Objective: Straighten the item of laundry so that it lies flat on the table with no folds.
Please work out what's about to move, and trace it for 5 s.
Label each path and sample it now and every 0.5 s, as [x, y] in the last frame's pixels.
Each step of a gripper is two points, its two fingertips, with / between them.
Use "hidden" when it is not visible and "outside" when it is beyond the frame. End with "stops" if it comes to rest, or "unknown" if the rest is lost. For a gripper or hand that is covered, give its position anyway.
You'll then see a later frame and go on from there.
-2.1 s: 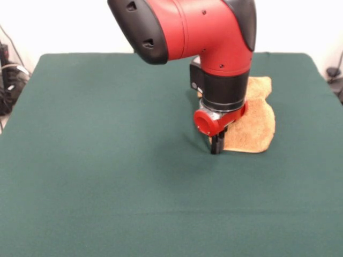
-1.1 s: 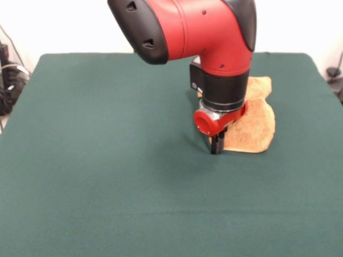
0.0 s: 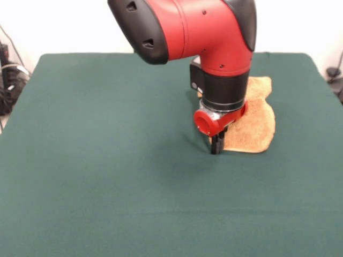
orange towel: [237, 112] [237, 112] [237, 112] [237, 112] [237, 112] [237, 112] [237, 109] [236, 105] stops
robot gripper: [215, 153]/[221, 149] [215, 153]/[221, 149] [215, 153]/[221, 149] [215, 153]/[221, 149] [214, 153]/[220, 149] [214, 152]/[220, 149] [211, 147]/[217, 143] [209, 135]/[215, 131] [207, 125]/[213, 121] [206, 126]/[212, 123] [208, 131]/[214, 127]

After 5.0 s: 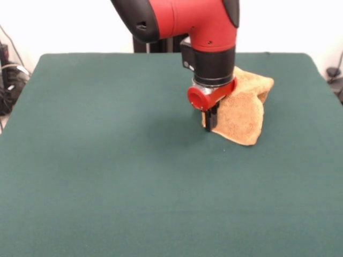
robot gripper: [208, 131]/[214, 127] [200, 138]/[216, 125] [198, 139]/[215, 126] [196, 140]/[216, 127] [196, 140]/[217, 127] [196, 140]/[217, 127] [197, 140]/[218, 127] [200, 140]/[219, 127] [200, 140]/[218, 128] [202, 140]/[215, 131] [205, 139]/[211, 134]

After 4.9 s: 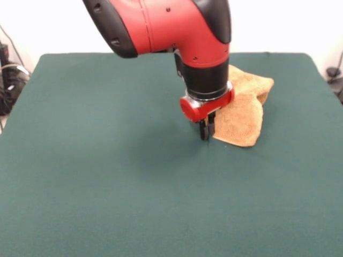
robot gripper: [205, 139]/[211, 134] [205, 139]/[212, 134] [205, 138]/[212, 134] [206, 133]/[212, 130] [209, 123]/[215, 120] [210, 115]/[216, 112] [212, 120]/[218, 117] [209, 125]/[218, 120] [203, 129]/[218, 120] [202, 131]/[218, 121] [199, 133]/[217, 123]

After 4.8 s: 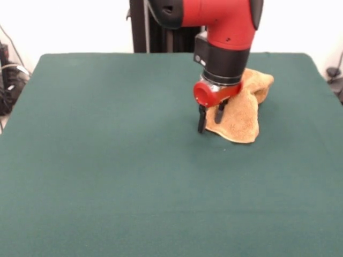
orange towel: [234, 102] [234, 102] [233, 103] [232, 104] [231, 104] [231, 104] [231, 104] [230, 104] [220, 102] [181, 107] [94, 129]
robot gripper: [200, 132]/[218, 123] [197, 134]/[217, 123] [199, 134]/[214, 126] [202, 134]/[211, 128] [202, 134]/[211, 128] [202, 134]/[211, 128] [202, 134]/[211, 128] [201, 134]/[210, 128] [187, 132]/[195, 126] [134, 120]/[144, 115] [38, 85]/[54, 82]

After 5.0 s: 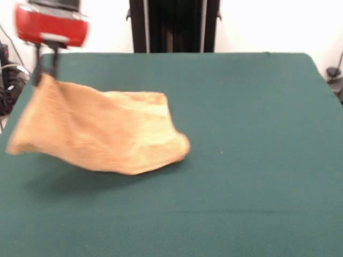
orange towel: [94, 129] [84, 136] [78, 141] [77, 143] [64, 139] [35, 131] [16, 136] [12, 129] [6, 94] [13, 86] [36, 87]
robot gripper: [38, 85]/[54, 82] [32, 88]/[46, 87] [33, 93]/[45, 93] [34, 99]/[47, 99] [27, 100]/[41, 100] outside outside outside outside outside outside

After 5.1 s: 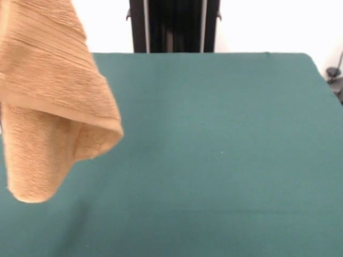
orange towel: [41, 87] [123, 94] [197, 123] [199, 150] [211, 172] [297, 189] [254, 202] [210, 204] [201, 207] [200, 207] [190, 202]
robot gripper: outside outside [206, 18]/[211, 14] [210, 45]/[216, 40] [230, 67]/[235, 60] [309, 79]/[311, 73] [255, 107]/[260, 101] [203, 116]/[210, 111] [198, 124]/[204, 119] [202, 124]/[207, 119] [184, 118]/[190, 114]

